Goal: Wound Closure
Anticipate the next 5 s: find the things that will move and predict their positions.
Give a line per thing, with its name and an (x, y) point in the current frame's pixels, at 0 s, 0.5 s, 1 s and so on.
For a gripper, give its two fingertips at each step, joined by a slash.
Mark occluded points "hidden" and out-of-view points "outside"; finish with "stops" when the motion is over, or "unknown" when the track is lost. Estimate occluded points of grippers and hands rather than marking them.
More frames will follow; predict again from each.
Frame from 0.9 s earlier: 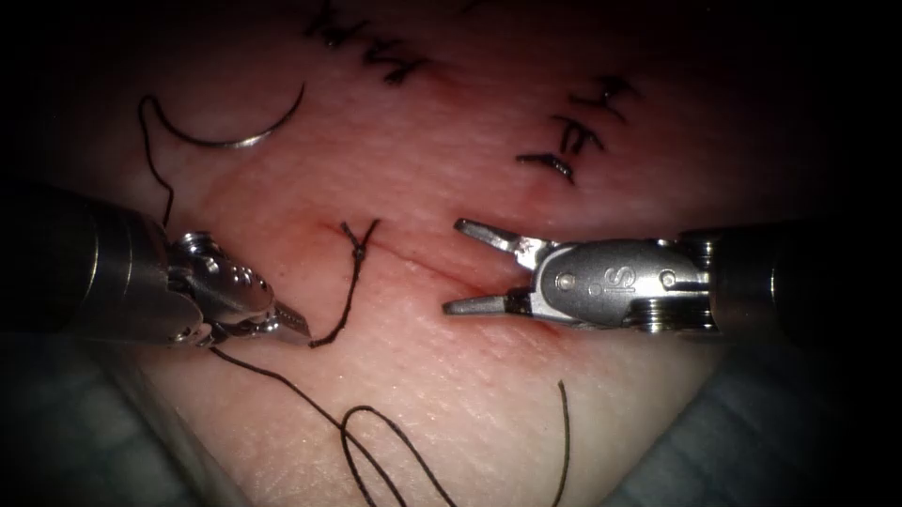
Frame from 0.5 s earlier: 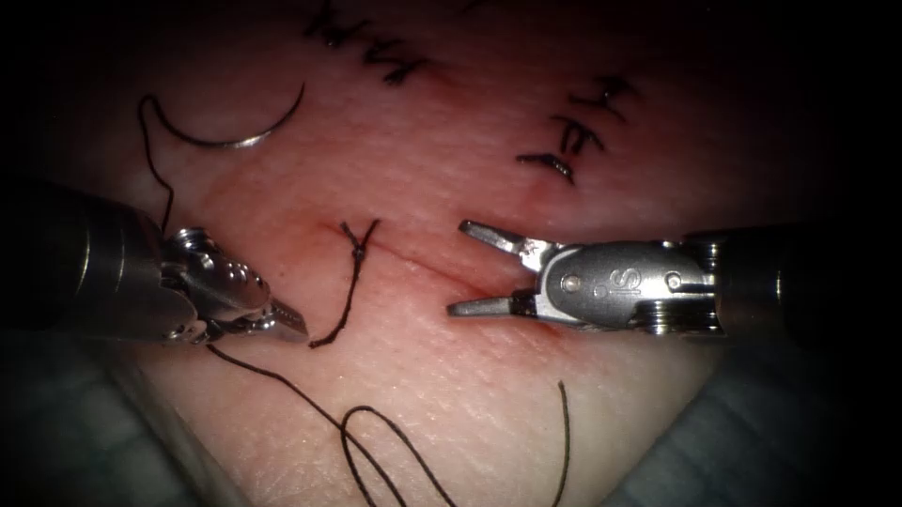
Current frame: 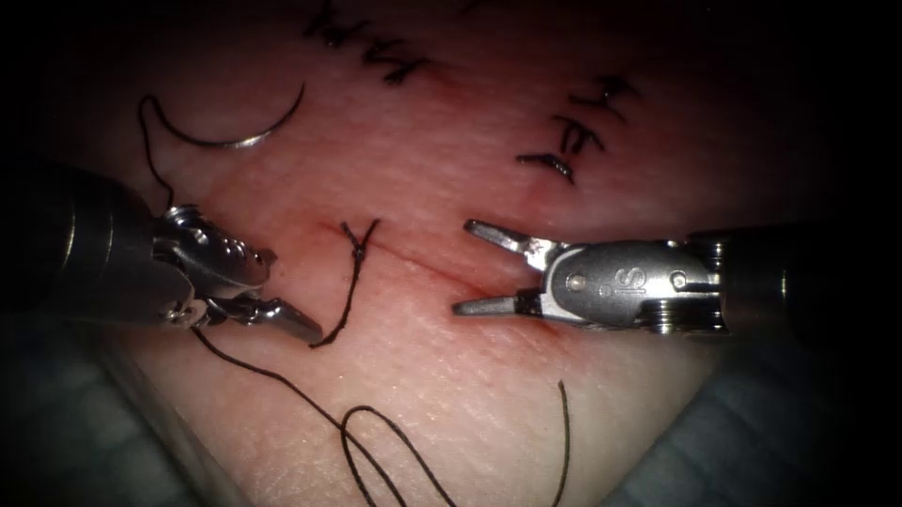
black knotted suture: (348, 279) (350, 279) (350, 279) (350, 279) (352, 277) (351, 270) (350, 261) stops
left gripper: (273, 256)/(320, 338) (292, 270)/(341, 359) (311, 295)/(355, 374) (328, 313)/(356, 367) (343, 334)/(346, 345) (338, 318)/(339, 330) (328, 296)/(329, 305) (322, 284)/(325, 292) stops
right gripper: (467, 224)/(454, 308) (471, 225)/(458, 310) (467, 231)/(455, 315) (465, 236)/(452, 321) (466, 241)/(453, 327) (469, 243)/(457, 327) (456, 237)/(447, 315) (402, 219)/(394, 297) (352, 219)/(346, 293) (322, 218)/(319, 290) (296, 216)/(296, 286)

